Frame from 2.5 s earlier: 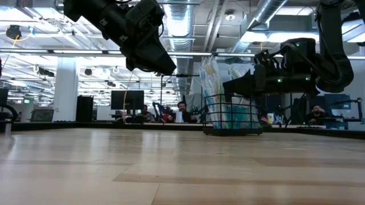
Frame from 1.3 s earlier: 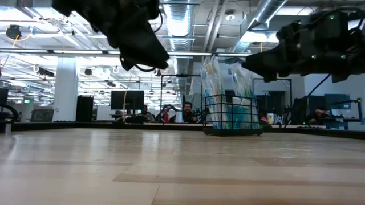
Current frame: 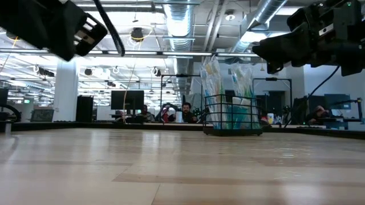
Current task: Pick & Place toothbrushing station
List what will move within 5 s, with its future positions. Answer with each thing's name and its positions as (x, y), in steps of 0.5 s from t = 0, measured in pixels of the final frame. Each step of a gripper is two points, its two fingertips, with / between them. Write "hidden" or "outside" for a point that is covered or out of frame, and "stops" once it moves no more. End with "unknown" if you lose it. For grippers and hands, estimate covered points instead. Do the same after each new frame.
plastic-wrapped toothbrush: hidden hidden hidden hidden hidden hidden (13, 106) (52, 95) (119, 76) (169, 61) (189, 52)
robot's left gripper: (72, 57)/(49, 47) (43, 99)/(8, 93) (2, 107)/outside outside outside outside outside (110, 42)/(110, 42) (169, 14)/(169, 14) (192, 7)/(192, 7) outside
robot's right gripper: (260, 43)/(253, 49) (260, 44)/(253, 49) (260, 46)/(253, 52) (260, 46)/(253, 52) (260, 47)/(253, 52) (260, 47)/(253, 52) (260, 47)/(253, 52) (259, 47)/(253, 52) (260, 46)/(253, 52) (258, 42)/(251, 48) (250, 20)/(243, 27)

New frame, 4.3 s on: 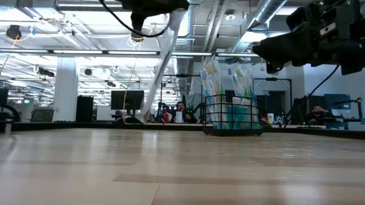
plastic-wrapped toothbrush: (161, 65) (181, 56) (201, 47) (218, 40) (224, 41) (230, 43) (234, 45) (237, 49) (239, 52) stops
robot's left gripper: (188, 6)/(188, 6) (195, 6)/(195, 6) outside outside outside outside outside outside outside outside outside
robot's right gripper: (261, 44)/(254, 50) (254, 24)/(246, 31) (249, 18)/(242, 25) (250, 20)/(243, 26) (249, 17)/(242, 24) (248, 21)/(241, 27) (246, 28)/(240, 33) (246, 21)/(240, 27) (246, 23)/(240, 28) (242, 24)/(242, 24) (240, 25)/(240, 25)

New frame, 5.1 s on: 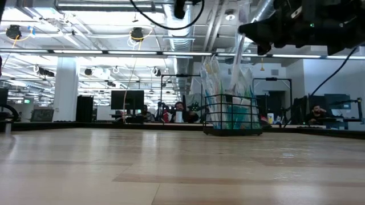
plastic-wrapped toothbrush: (239, 52) (248, 61) (251, 64) (241, 66) (233, 71) (229, 79) (226, 88) (225, 89) (225, 89) (221, 91) (221, 91)
robot's right gripper: (239, 28)/(239, 28) (247, 37)/(247, 37) (252, 41)/(252, 41) (243, 37)/(243, 37) (233, 45)/(233, 45) (228, 57)/(228, 57) (224, 68)/(224, 68) (224, 71)/(224, 71) (224, 71)/(224, 73) (226, 65)/(224, 71) (240, 36)/(235, 45)

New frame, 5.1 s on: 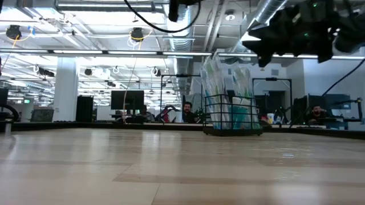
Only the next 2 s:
robot's left gripper: outside outside (126, 6)/(126, 4) (123, 20)/(123, 17) (123, 20)/(123, 18)
robot's right gripper: (245, 34)/(240, 42) (292, 19)/(285, 26) outside/(310, 6) (312, 8)/(301, 17) (304, 32)/(295, 39)

